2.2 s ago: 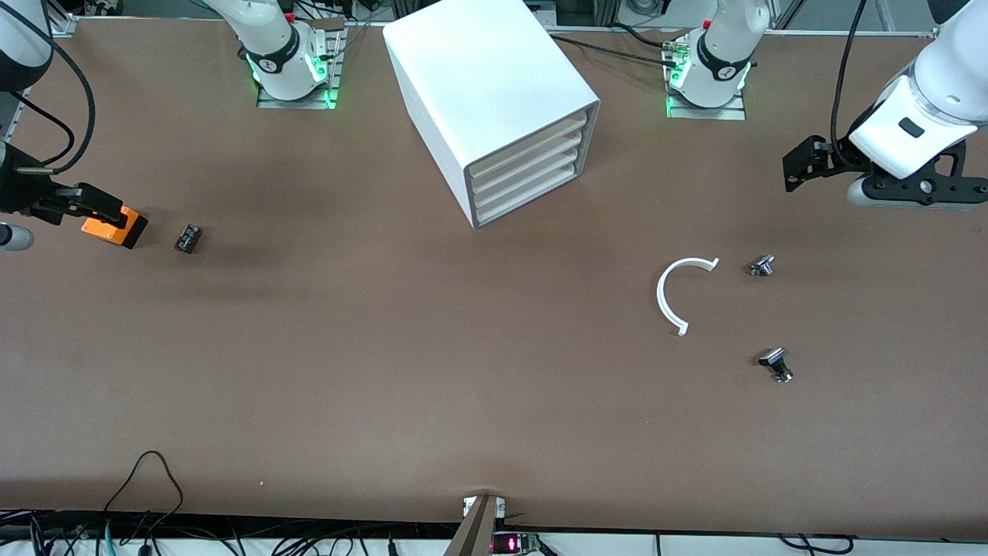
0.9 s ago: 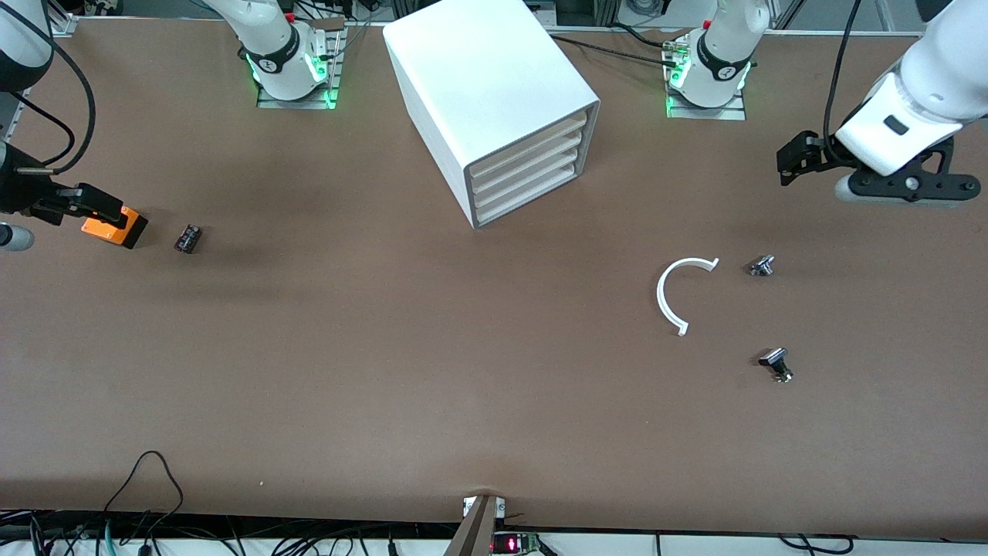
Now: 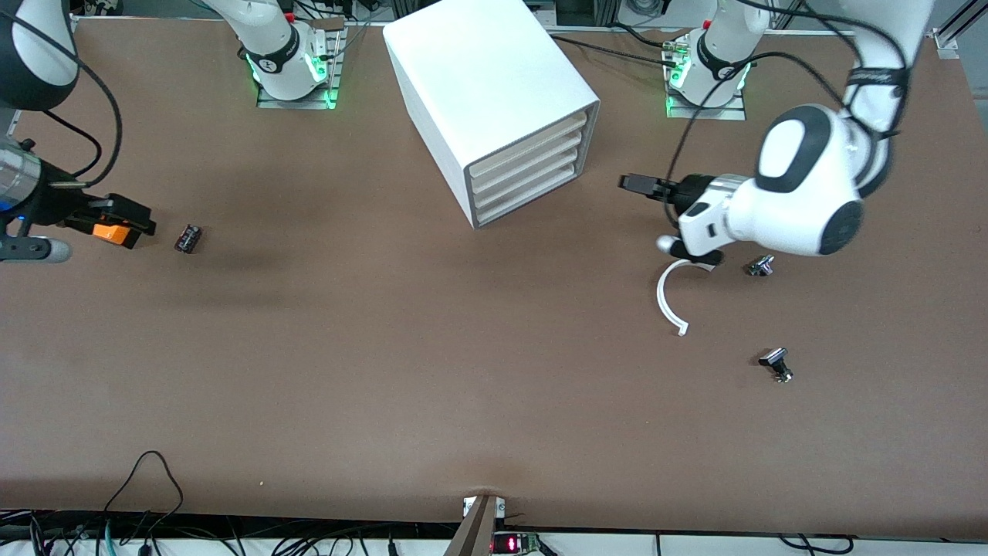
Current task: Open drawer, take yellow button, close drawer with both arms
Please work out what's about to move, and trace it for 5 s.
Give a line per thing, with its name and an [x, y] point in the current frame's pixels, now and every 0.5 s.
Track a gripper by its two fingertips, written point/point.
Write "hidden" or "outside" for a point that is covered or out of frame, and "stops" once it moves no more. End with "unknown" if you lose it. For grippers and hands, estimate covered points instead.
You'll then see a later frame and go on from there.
white drawer: [508, 97] [508, 97] [508, 97] [517, 111] [543, 151] [554, 173] [560, 187] stops
yellow push button: hidden hidden hidden hidden [567, 187] [571, 200] [577, 216] stops
robot's left gripper: [624, 182]/[658, 192] [572, 145]/[595, 161] [551, 123]/[567, 137] [552, 126]/[558, 132] [598, 180]/[602, 184] [611, 201]/[619, 207] [656, 253]/[684, 268] [746, 246]/[788, 266] [820, 209]/[881, 222] [812, 196]/[876, 203] [811, 190]/[872, 193]
robot's right gripper: [93, 229]/[150, 230] [180, 221]/[236, 211] [210, 224]/[265, 207] [246, 236]/[297, 207] [253, 242]/[295, 201] [263, 252]/[299, 207] [368, 253]/[388, 205] [464, 250]/[466, 201] [525, 232]/[520, 186] [549, 235]/[543, 193] [557, 230]/[551, 189]

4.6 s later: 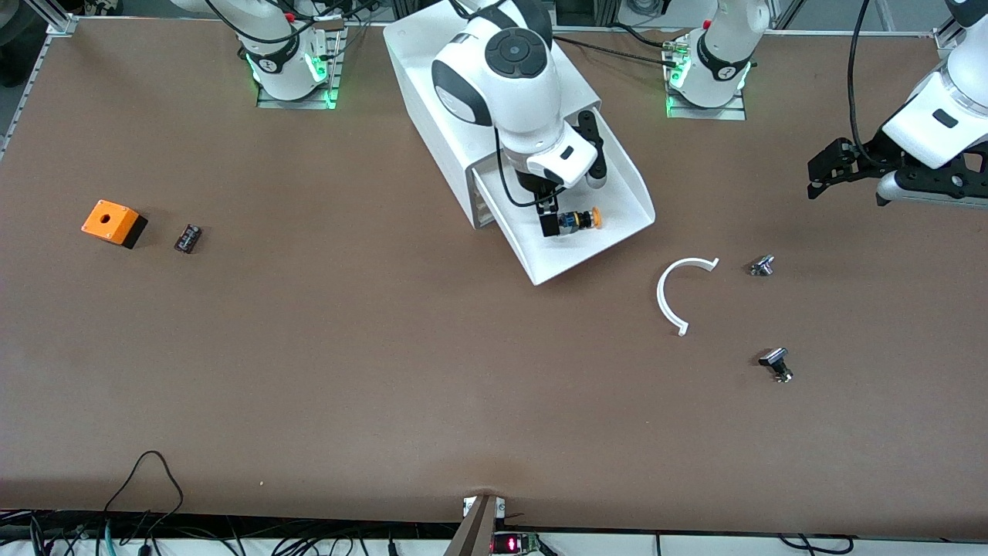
white drawer: [562, 191] [562, 191] [562, 191] [562, 191] [562, 191] [562, 191] [562, 191] [562, 191] [562, 191] [558, 187] [547, 176]
yellow push button: [577, 221] [577, 221] [577, 221] [578, 220] [580, 218] [567, 222] [524, 238] [464, 261] [377, 283] [313, 283] [275, 269]
robot's left gripper: [812, 195]/[874, 201] [811, 190]/[872, 192] [810, 189]/[871, 192] [809, 189]/[871, 192] [809, 186]/[873, 188] [809, 186]/[873, 188] [802, 192]/[864, 195] [775, 210]/[831, 212] [690, 261]/[737, 248] [625, 286]/[666, 267] [579, 254]/[617, 236]
robot's right gripper: [552, 234]/[545, 192] [557, 231]/[552, 190] [562, 238]/[556, 198] [570, 235]/[566, 210] [571, 231]/[569, 216] [575, 224]/[572, 210] [547, 226]/[551, 211] [458, 263]/[469, 248] [350, 292]/[366, 283] [293, 278]/[309, 275] [271, 262]/[286, 260]

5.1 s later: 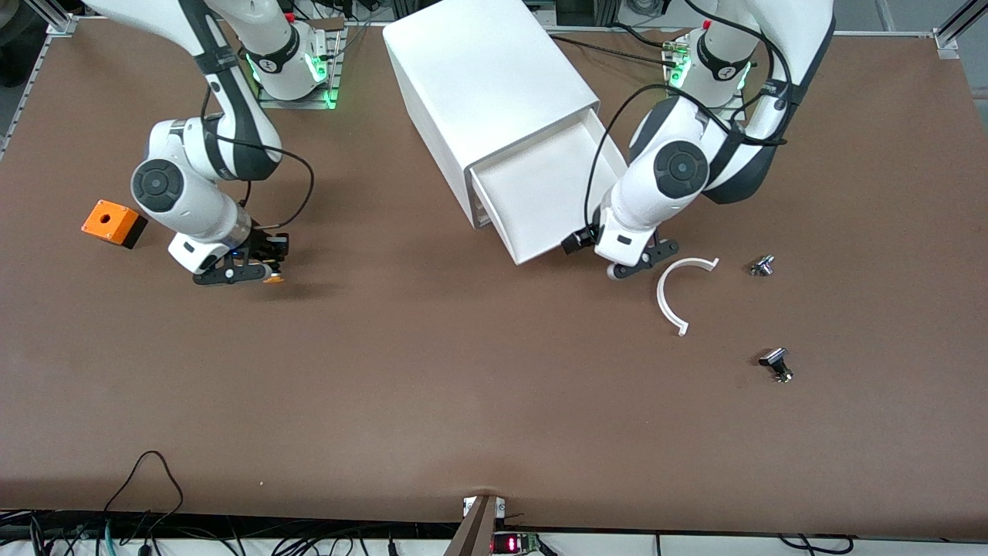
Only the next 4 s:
white drawer: [545, 173] [529, 141] [514, 110] [508, 97] stops
yellow push button: [267, 266] [252, 262] [237, 259] [228, 259] stops
robot's left gripper: [572, 248]/[610, 230] [525, 189]/[564, 175] [517, 167]/[556, 155] [607, 235]/[646, 227] [735, 239]/[786, 244] [778, 216]/[836, 218] [822, 218]/[882, 216] [826, 218]/[888, 215] [828, 218]/[891, 215]
robot's right gripper: [265, 259]/[280, 258] [234, 255]/[249, 253] [224, 255]/[238, 252] [214, 257]/[230, 252] [185, 264]/[225, 253] [161, 277]/[205, 264] [174, 285]/[221, 270] [118, 246]/[173, 234] [70, 194]/[131, 188]

